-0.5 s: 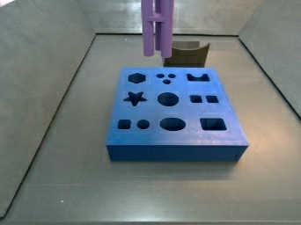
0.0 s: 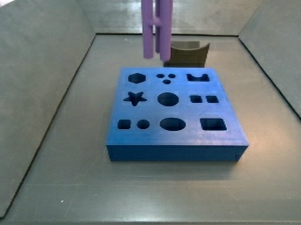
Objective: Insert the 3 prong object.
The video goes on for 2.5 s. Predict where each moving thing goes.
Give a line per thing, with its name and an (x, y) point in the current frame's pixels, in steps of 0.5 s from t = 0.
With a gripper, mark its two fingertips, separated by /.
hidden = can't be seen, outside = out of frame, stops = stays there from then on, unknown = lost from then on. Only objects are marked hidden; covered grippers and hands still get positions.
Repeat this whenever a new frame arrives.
purple three-prong peg: (157, 14) (154, 24) (157, 31) (162, 36) (163, 43) (163, 50)
robot gripper: outside (135, 0)/(172, 4) (140, 4)/(174, 10) (147, 12)/(176, 20) (148, 23)/(175, 31) (150, 33)/(174, 42)

